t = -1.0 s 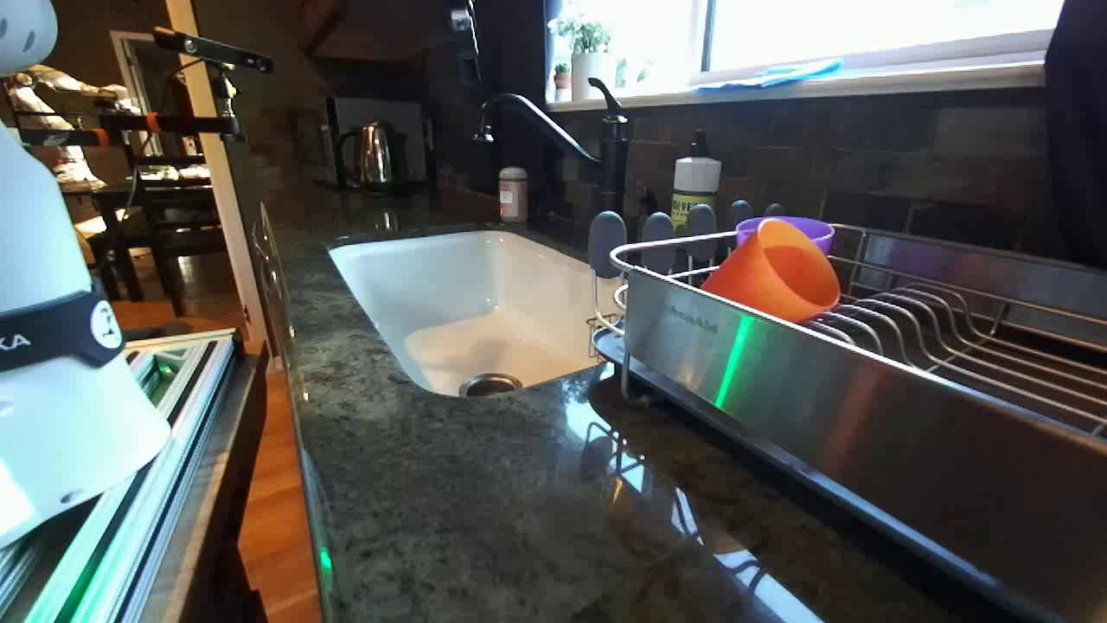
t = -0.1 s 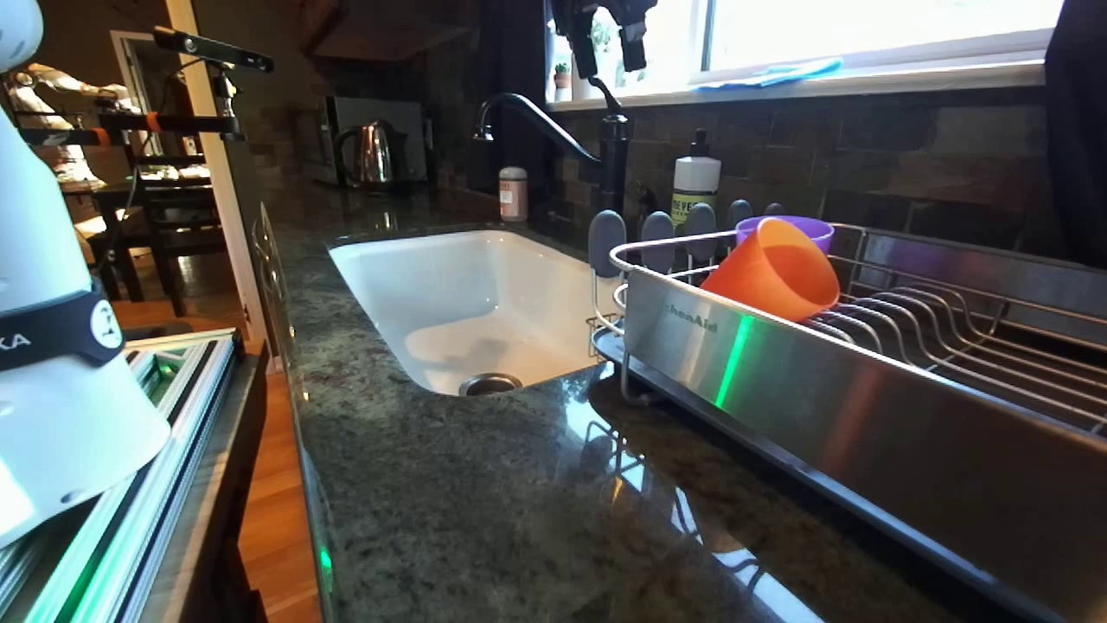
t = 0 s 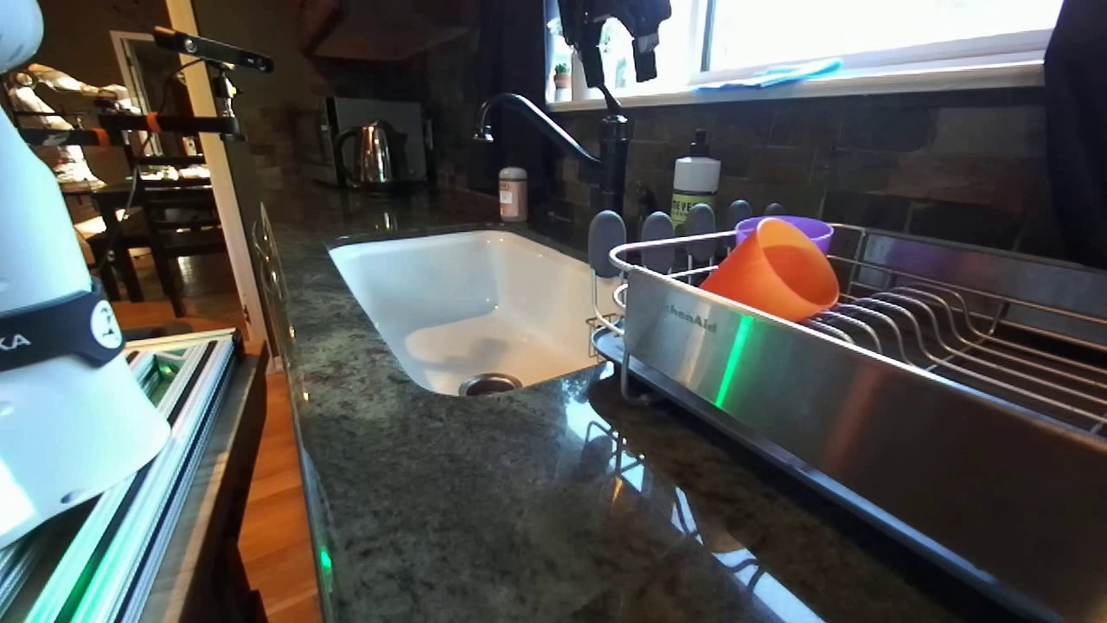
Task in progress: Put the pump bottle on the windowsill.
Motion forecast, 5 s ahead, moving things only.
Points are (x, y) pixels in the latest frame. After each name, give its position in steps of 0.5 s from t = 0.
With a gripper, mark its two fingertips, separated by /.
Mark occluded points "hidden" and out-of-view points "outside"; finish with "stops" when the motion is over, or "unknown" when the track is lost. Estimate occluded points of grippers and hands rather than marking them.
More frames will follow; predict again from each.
soap bottle with green label: (694, 208) (694, 208) (694, 208) (694, 208) (694, 208) (694, 208) (701, 208) (703, 208) (705, 209) (706, 208) (699, 176)
gripper: (647, 82)/(599, 87) (720, 95)/(669, 105) (748, 81)/(695, 89) (719, 121)/(673, 115) (712, 143)/(669, 136) (717, 149)/(679, 145) (714, 154)/(698, 153) (724, 151)/(695, 150) (731, 149)/(691, 147) (728, 154)/(711, 153) (724, 116)/(708, 116)

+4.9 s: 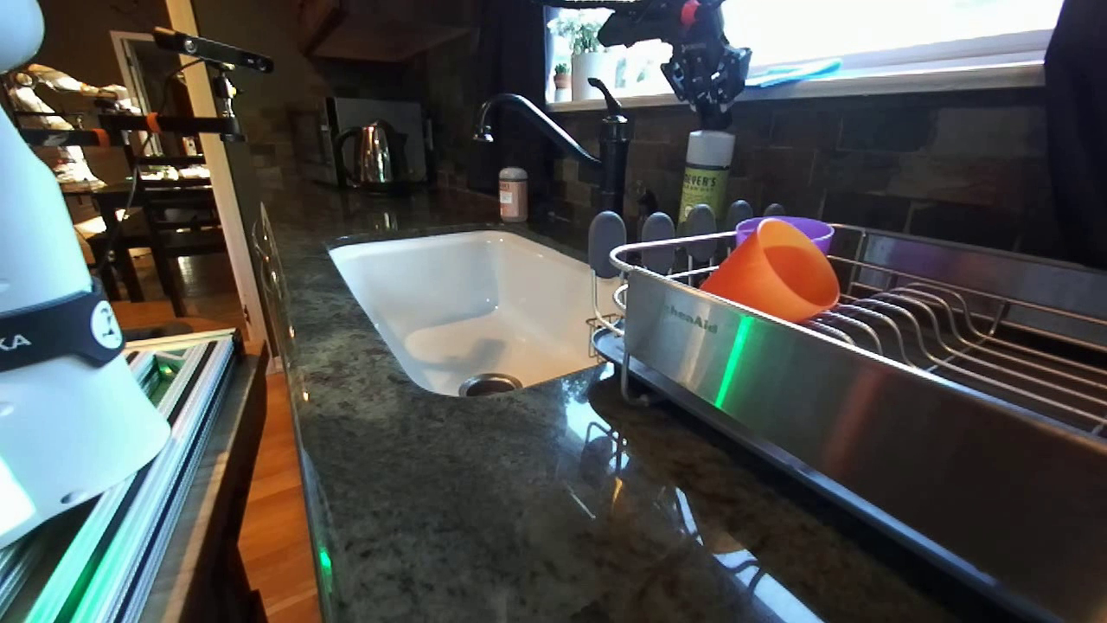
soap bottle with green label: (704, 185) (669, 121) (656, 59) (680, 32) (695, 22) (705, 21) (710, 19) (700, 14) (701, 15) (706, 20) (711, 24)
gripper: (726, 127)/(710, 127) (688, 56)/(672, 58) outside outside outside outside outside outside outside outside outside

